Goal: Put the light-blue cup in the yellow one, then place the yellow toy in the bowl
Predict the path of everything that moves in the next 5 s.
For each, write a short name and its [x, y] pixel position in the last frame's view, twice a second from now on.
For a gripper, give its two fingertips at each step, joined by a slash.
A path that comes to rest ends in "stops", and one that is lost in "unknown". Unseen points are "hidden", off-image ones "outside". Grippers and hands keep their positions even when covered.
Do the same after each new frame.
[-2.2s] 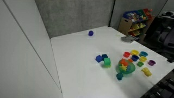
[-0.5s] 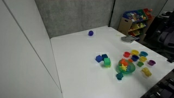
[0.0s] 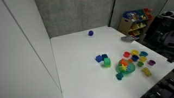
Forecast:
light-blue cup: [144, 54] [144, 54] [144, 54] [144, 54] [144, 54] [144, 54] [144, 54] [144, 53] [143, 49] [141, 47] [138, 49]
gripper: [171, 36]/[161, 37] [170, 38]/[160, 38] [167, 41]/[157, 41] [161, 46]/[152, 46] [156, 50]/[148, 50] [153, 53]/[145, 53] [150, 55]/[145, 55] [148, 54]/[147, 54] [147, 49]/[146, 49] [144, 48]/[143, 48] [141, 49]/[140, 49]

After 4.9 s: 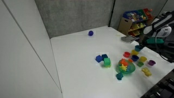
gripper: [142, 49]/[141, 49] [141, 50]/[138, 50] [144, 49]/[137, 49] [141, 47]/[134, 47] [139, 47]/[132, 47] [140, 49]/[134, 49] [140, 50]/[133, 50] [140, 49]/[133, 49] stops

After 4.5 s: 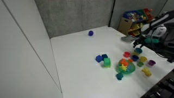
yellow bear toy: [147, 72] [147, 72] [147, 72] [147, 72] [147, 72] [147, 72] [147, 72] [147, 72] [147, 72] [147, 72] [144, 68]
gripper: [140, 48]/[134, 48] [140, 48]/[134, 48] [139, 49]/[133, 48] [137, 49]/[131, 49] [139, 54]/[132, 55] [147, 58]/[139, 59] [150, 61]/[142, 62] [148, 64]/[141, 65] [149, 68]/[142, 70] [149, 70]/[145, 72] [147, 68]/[143, 70]

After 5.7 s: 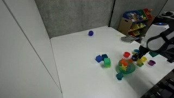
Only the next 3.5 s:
yellow bear toy: [138, 60] [132, 63] [131, 69] stops
gripper: [139, 58]/[136, 60] [132, 59]/[129, 61] [134, 60]/[128, 63] [136, 59]/[130, 62] [142, 56]/[136, 58] [154, 51]/[147, 53] [163, 46]/[157, 50] [170, 42]/[163, 46]

